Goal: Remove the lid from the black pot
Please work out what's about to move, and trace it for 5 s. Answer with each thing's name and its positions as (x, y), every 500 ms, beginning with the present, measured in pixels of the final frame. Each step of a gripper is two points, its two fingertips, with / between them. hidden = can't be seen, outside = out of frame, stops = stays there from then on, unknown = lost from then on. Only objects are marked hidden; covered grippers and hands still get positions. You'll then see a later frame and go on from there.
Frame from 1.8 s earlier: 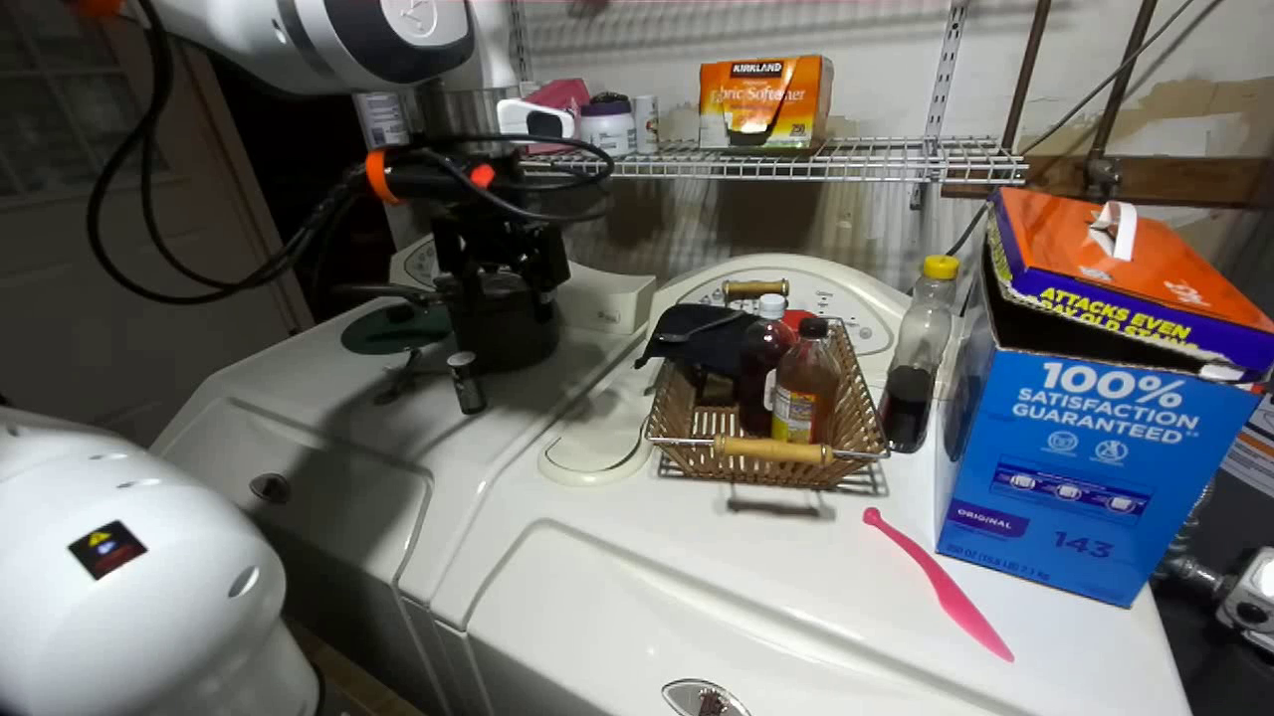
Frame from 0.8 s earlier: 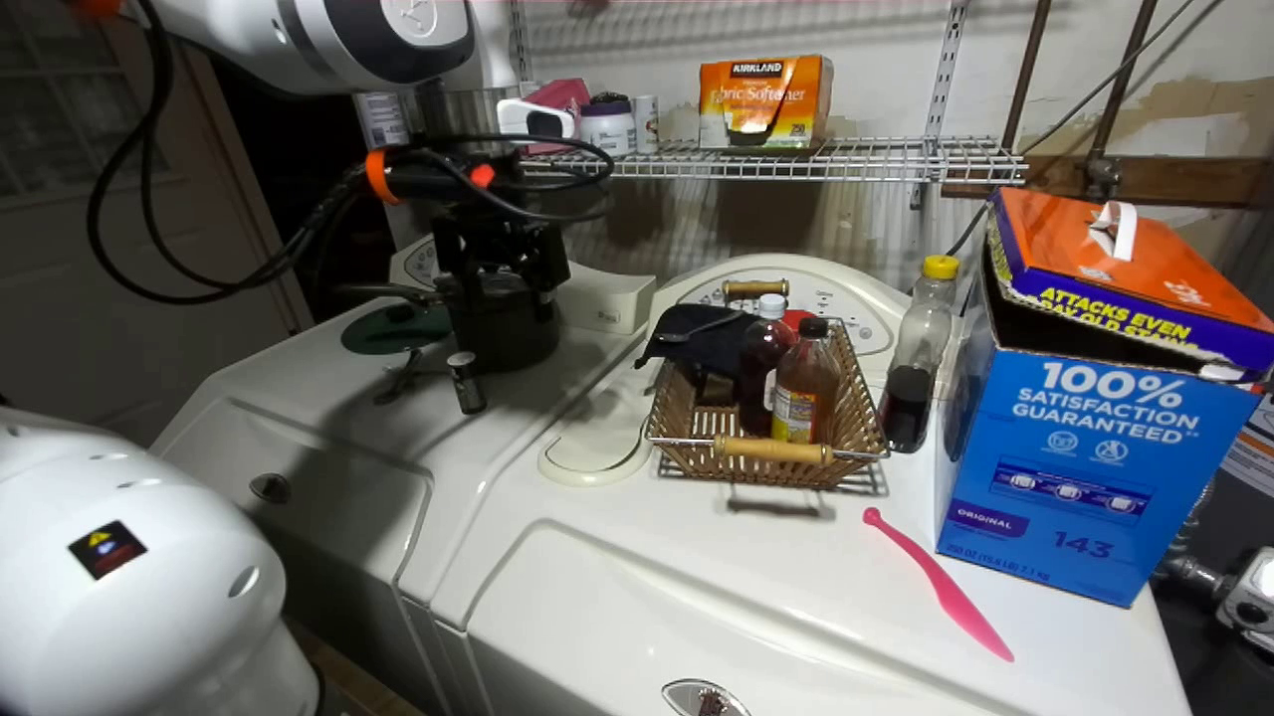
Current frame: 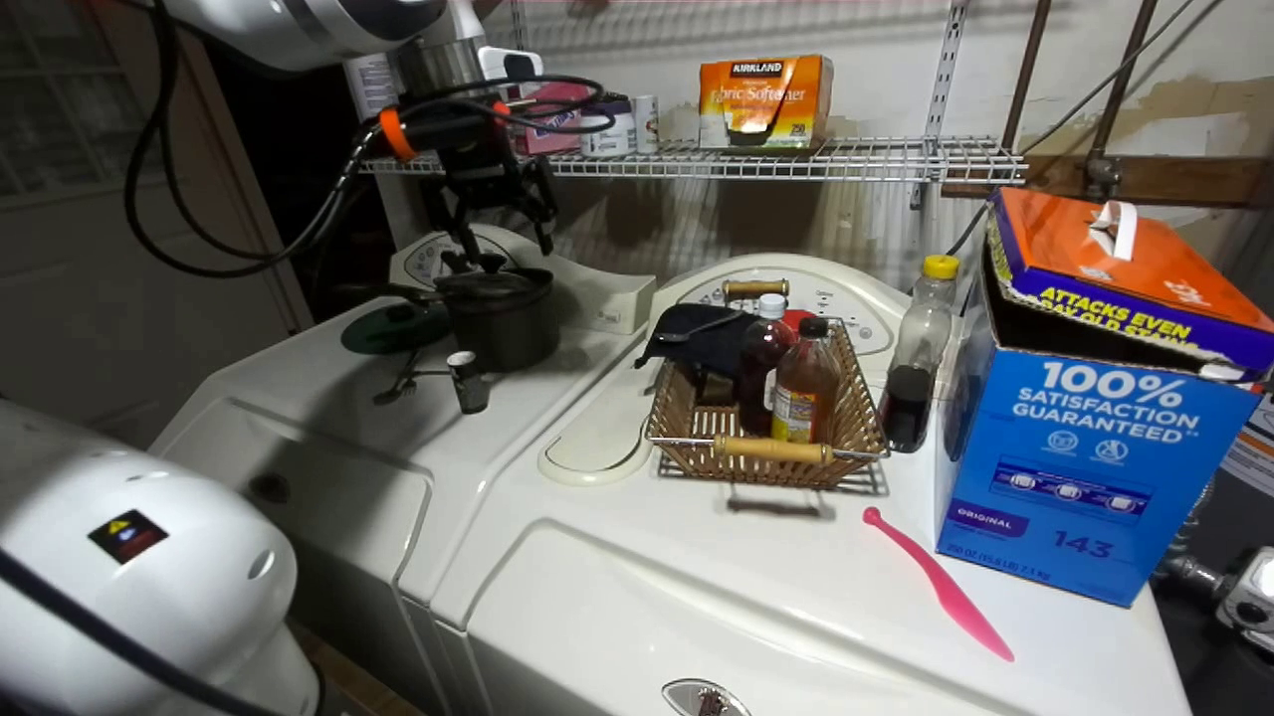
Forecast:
gripper: (549, 253)/(483, 262) (513, 218)/(451, 236) (507, 211)/(448, 231) (506, 207)/(449, 228) (502, 218)/(448, 233) (498, 233)/(446, 244) (505, 248)/(454, 257) (507, 256)/(458, 262) (508, 265)/(465, 269) stops

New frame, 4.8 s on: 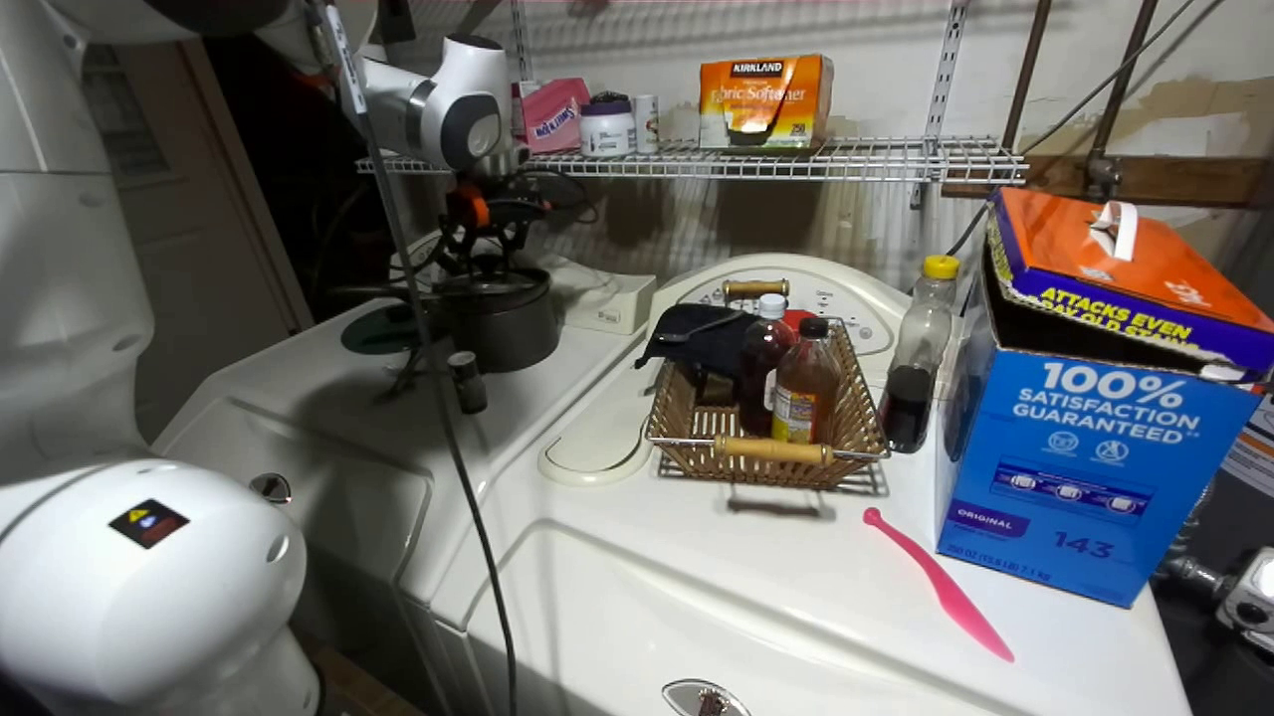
glass pot lid with black knob: (490, 280) (465, 262) (449, 254) (434, 246) (418, 239) (410, 240) (402, 242) (394, 255) (391, 275) (392, 288) (396, 302)
gripper: (505, 270)/(473, 272) (484, 252)/(451, 254) (455, 218)/(423, 224) (427, 205)/(399, 214) (422, 212)/(396, 222) (417, 231)/(391, 241) (406, 245)/(385, 255) (393, 259)/(377, 268) (388, 265)/(374, 275) (397, 270)/(380, 280) (407, 274)/(388, 283)

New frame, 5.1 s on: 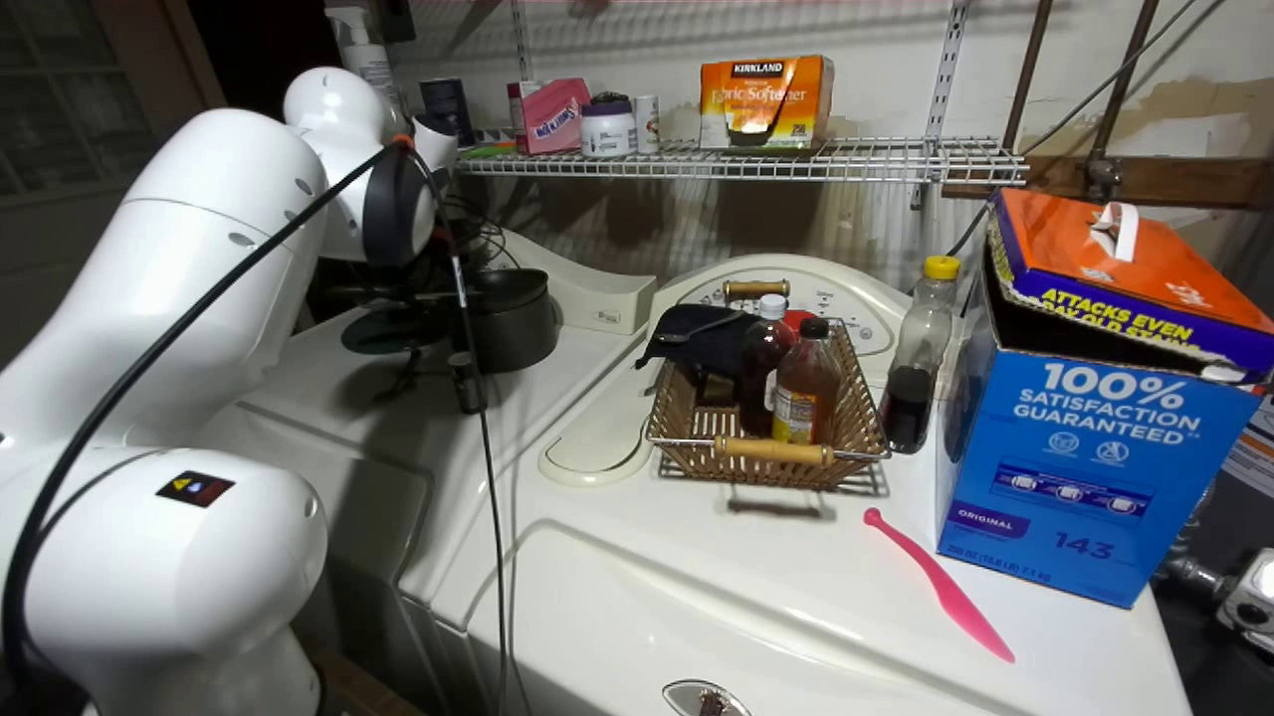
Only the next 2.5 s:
gripper: (408, 276)/(389, 286) (405, 289)/(387, 298) (404, 295)/(386, 303) (408, 285)/(379, 299) (378, 259)/(342, 268) (321, 234)/(270, 227)

